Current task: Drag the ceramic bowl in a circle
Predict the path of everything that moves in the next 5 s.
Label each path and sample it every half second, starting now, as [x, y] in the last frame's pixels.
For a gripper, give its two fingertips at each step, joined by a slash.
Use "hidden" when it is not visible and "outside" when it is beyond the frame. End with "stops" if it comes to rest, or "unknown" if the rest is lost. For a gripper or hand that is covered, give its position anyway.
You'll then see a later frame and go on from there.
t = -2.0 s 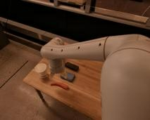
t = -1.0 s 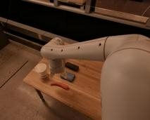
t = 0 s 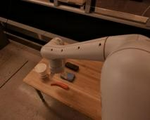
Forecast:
robot's right gripper: [50, 79]/[65, 77] [53, 76]/[67, 74] [56, 70]/[70, 69] [59, 66]/[73, 65] [60, 58]/[73, 59] [61, 54]/[73, 57] [61, 54]/[73, 57] [56, 51]/[68, 55] [55, 55]/[66, 58] [59, 56]/[69, 59] [55, 56]/[65, 61]

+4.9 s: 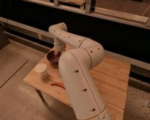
dark purple ceramic bowl: [55, 57] [55, 57] [54, 55] [53, 56] [49, 57] [54, 57] [60, 58] [58, 55] [52, 55] [44, 57] [46, 62]
robot's right gripper: [55, 56]/[65, 60] [59, 58]/[63, 60] [57, 57]/[61, 58] [56, 57]/[59, 58] [52, 56]/[56, 57] [55, 59]/[59, 60] [63, 57]/[67, 59] [61, 55]/[64, 56] [55, 56]/[59, 56] [47, 58]/[51, 59] [52, 63]/[56, 63]

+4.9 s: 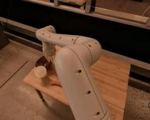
dark purple ceramic bowl: [43, 63] [59, 60] [61, 56] [55, 55] [49, 56] [50, 58] [57, 57] [61, 56] [57, 55] [51, 55] [46, 57]
white paper cup: [41, 72] [43, 70] [42, 71] [43, 71] stops
robot's right gripper: [50, 63]/[54, 63] [62, 58]/[66, 58] [62, 55]/[66, 55] [58, 55]/[62, 55] [52, 56]/[56, 56] [54, 56]/[58, 56] [62, 55]/[65, 56] [64, 56]/[67, 56] [61, 56]/[64, 56] [55, 56]/[58, 56] [49, 59]/[52, 60]

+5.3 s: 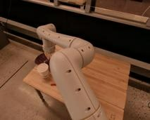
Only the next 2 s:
dark purple ceramic bowl: [43, 60] [57, 60] [60, 57] [55, 56] [49, 56]
robot's right gripper: [49, 61]/[53, 62] [61, 59]/[65, 60] [64, 58]/[68, 58] [60, 57]/[63, 57] [53, 58]/[57, 58]

